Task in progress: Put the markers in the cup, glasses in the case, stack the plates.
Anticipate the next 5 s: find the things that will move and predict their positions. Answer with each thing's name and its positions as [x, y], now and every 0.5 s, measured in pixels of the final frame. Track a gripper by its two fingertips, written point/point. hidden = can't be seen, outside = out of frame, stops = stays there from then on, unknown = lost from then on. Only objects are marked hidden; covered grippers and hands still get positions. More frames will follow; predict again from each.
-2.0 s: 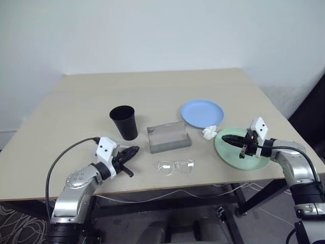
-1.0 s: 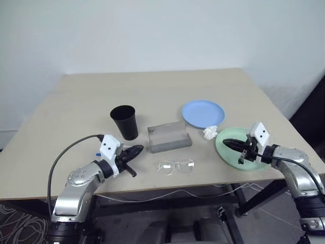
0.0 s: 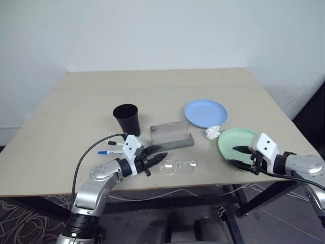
green plate: [244, 148] [244, 148] [247, 148] [250, 139] [256, 131] [247, 115] [226, 114] [205, 113] [201, 112] stops
crumpled white tissue: [210, 133] [210, 133] [210, 133] [210, 133] [210, 133] [210, 133] [210, 133] [210, 133] [209, 133] [210, 133] [210, 113]
left gripper: [161, 146]/[168, 153] [161, 145]/[168, 151] [161, 144]/[168, 150] [161, 144]/[168, 150] [161, 144]/[168, 150] [161, 142]/[168, 149] [160, 141]/[167, 148] [159, 140]/[166, 147] stops
right gripper: [232, 148]/[227, 161] [231, 157]/[226, 169] [232, 159]/[231, 163] [236, 151]/[235, 155] [241, 141]/[240, 145] [235, 125]/[233, 131] [224, 119]/[221, 127] [213, 112]/[208, 124] [210, 123]/[203, 132] [210, 130]/[206, 134] [209, 112]/[206, 114]

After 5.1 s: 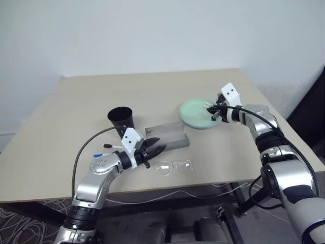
crumpled white tissue: [210, 108] [206, 114] [200, 118] stops
clear eyeglasses: [176, 167] [176, 167] [176, 167] [176, 167] [176, 167] [176, 167] [175, 167] [174, 160] [173, 144] [172, 131] [170, 132]
left gripper: [160, 138]/[167, 145] [162, 140]/[167, 148] [165, 143]/[168, 153] [168, 155]/[167, 164] [174, 157]/[172, 166] [175, 158]/[173, 167] [176, 160]/[175, 165] [176, 155]/[175, 158] [174, 140]/[173, 143] [172, 128]/[172, 130] [170, 126]/[170, 129]
right gripper: [208, 107]/[206, 109] [209, 116]/[204, 123] [208, 125]/[202, 138] [206, 129]/[200, 142] [204, 140]/[199, 155] [200, 141]/[195, 157] [200, 141]/[195, 157] [201, 139]/[196, 154] [205, 133]/[199, 147] [209, 129]/[201, 142] [208, 129]/[200, 142]

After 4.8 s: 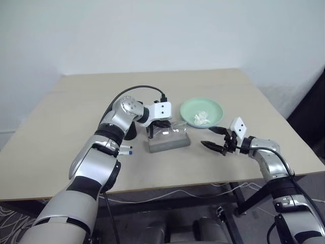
clear eyeglasses: [170, 130] [170, 136] [169, 139] [169, 139] hidden hidden hidden hidden hidden hidden hidden
left gripper: [171, 125]/[170, 127] [170, 129]/[169, 132] [170, 131]/[170, 140] [171, 106]/[170, 112] [169, 117]/[168, 123] [167, 129]/[166, 133] [151, 136]/[152, 142] [125, 148]/[123, 156] [115, 151]/[112, 162] [117, 150]/[114, 161] [118, 151]/[116, 158]
right gripper: [208, 129]/[201, 142] [208, 130]/[200, 143] [207, 130]/[200, 143] [206, 131]/[198, 144] [204, 129]/[197, 143] [203, 128]/[196, 142] [201, 128]/[194, 142] [199, 129]/[193, 143] [198, 128]/[192, 143] stops

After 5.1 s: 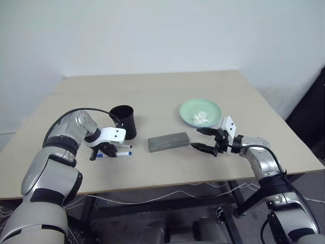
blue-capped marker: [113, 155] [127, 151] [129, 100] [121, 86] [124, 107] [127, 121] stops
black-capped marker: [119, 145] [119, 145] [119, 145] [119, 145] [119, 145] [119, 145] [119, 145] [119, 145] [119, 145] [119, 145] [116, 151]
left gripper: [117, 151]/[116, 157] [131, 149]/[129, 153] [131, 98]/[132, 102] [121, 83]/[125, 86] [120, 94]/[127, 98] [120, 100]/[129, 108] [124, 114]/[129, 126] [124, 130]/[123, 144] [122, 139]/[119, 153] [123, 143]/[120, 157] [121, 148]/[120, 155]

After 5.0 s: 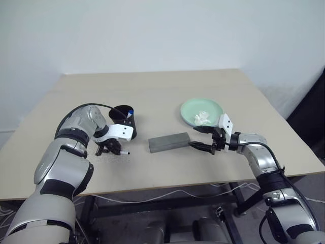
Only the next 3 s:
black-capped marker: [116, 151] [117, 154] [144, 130] [138, 90] [133, 101] [129, 111] [125, 122]
left gripper: [121, 148]/[120, 155] [122, 151]/[121, 156] [149, 126]/[150, 130] [139, 84]/[142, 87] [132, 89]/[137, 93] [125, 94]/[133, 98] [118, 97]/[130, 103]

